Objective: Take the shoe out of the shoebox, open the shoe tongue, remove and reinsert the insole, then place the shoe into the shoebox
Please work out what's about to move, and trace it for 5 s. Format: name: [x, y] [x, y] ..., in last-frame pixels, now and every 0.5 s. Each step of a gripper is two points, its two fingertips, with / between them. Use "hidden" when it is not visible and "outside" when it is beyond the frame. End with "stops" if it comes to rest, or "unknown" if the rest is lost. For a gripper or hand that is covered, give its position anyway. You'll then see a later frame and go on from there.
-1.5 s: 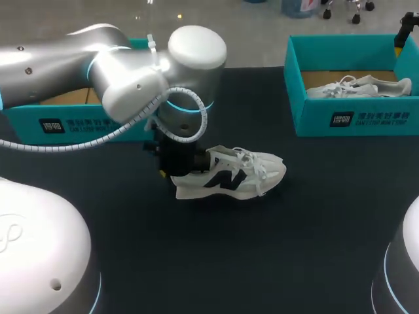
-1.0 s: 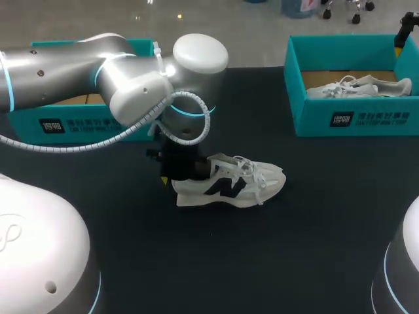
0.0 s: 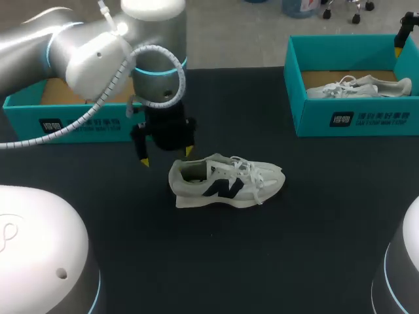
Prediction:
robot's left gripper: [182, 153]/[148, 163] [173, 151]/[139, 162] [170, 138]/[140, 158] [162, 135]/[136, 159] [158, 128]/[140, 156] [145, 140]/[135, 169] [147, 154]/[139, 184] [145, 154]/[145, 180] [145, 157]/[147, 182] [162, 166]/[162, 191] [173, 167]/[172, 191]

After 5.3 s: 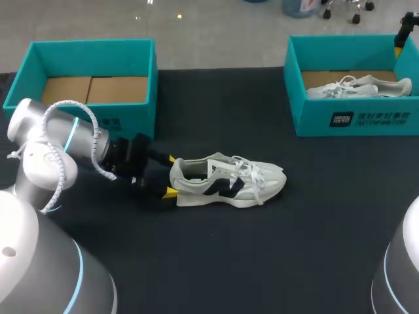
robot's left gripper: [178, 169]/[177, 193] [184, 173]/[182, 196] [189, 173]/[187, 197] stops
robot's right gripper: [398, 56]/outside [398, 56]/outside [398, 56]/outside [398, 56]/outside [398, 56]/outside [398, 56]/outside [390, 55]/outside [355, 71]/[392, 76] [316, 102]/[353, 106] [290, 124]/[328, 128] [292, 125]/[329, 129]

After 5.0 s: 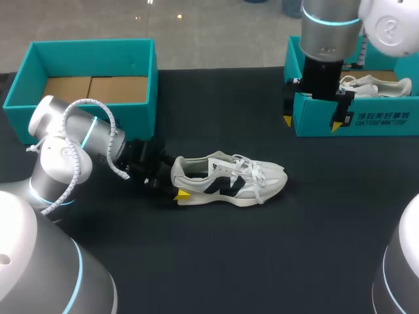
robot's right gripper: [292, 125]/[329, 129] [271, 125]/[308, 129] [233, 139]/[270, 140] [206, 158]/[242, 156] [200, 165]/[235, 160] [203, 171]/[235, 166] [219, 162]/[245, 159] [235, 158]/[237, 158] [257, 151]/[257, 151] [270, 156]/[271, 156] [270, 168]/[275, 167]

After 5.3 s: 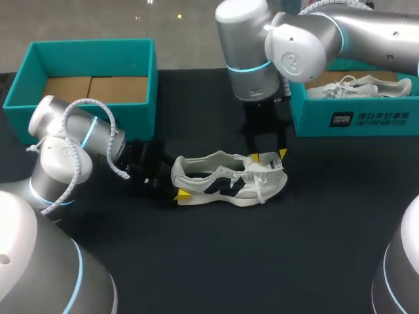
robot's right gripper: [260, 161]/[279, 157] [240, 147]/[273, 139] [211, 145]/[240, 127] [215, 148]/[238, 127] [209, 156]/[221, 127] [214, 155]/[218, 126] [211, 150]/[212, 144] [208, 150]/[208, 150] [212, 163]/[212, 163] [218, 163]/[218, 163] [217, 166]/[217, 166]

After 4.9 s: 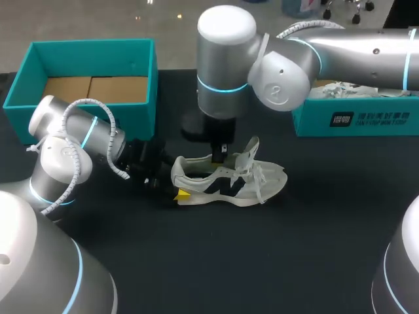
black insole: [228, 183] [228, 183] [228, 183] [228, 183] [228, 183] [228, 183] [228, 183] [228, 183] [229, 181] [230, 179] [228, 173]
robot's right gripper: [217, 166]/[217, 166] [221, 168]/[221, 168] [224, 173]/[224, 173] [219, 172]/[219, 172] [219, 179]/[219, 179] [217, 181]/[218, 172] [219, 185]/[220, 178] [221, 181]/[221, 180] [222, 179]/[222, 179] [223, 172]/[223, 171] [226, 162]/[226, 162]

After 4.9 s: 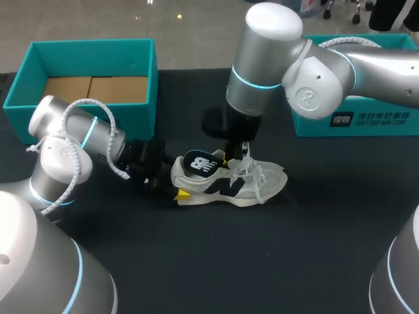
black insole: [229, 174] [225, 171] [215, 170] [209, 168] [208, 168] [208, 169] [201, 157] [197, 139] [197, 125] [197, 118] [197, 118]
robot's right gripper: [227, 164]/[227, 164] [221, 161]/[221, 161] [208, 157]/[208, 157] [204, 159]/[204, 159] [209, 162]/[206, 156] [208, 166]/[206, 161] [203, 157]/[203, 156] [198, 134]/[198, 134] [195, 117]/[195, 117] [196, 113]/[196, 112] [196, 113]/[196, 112]

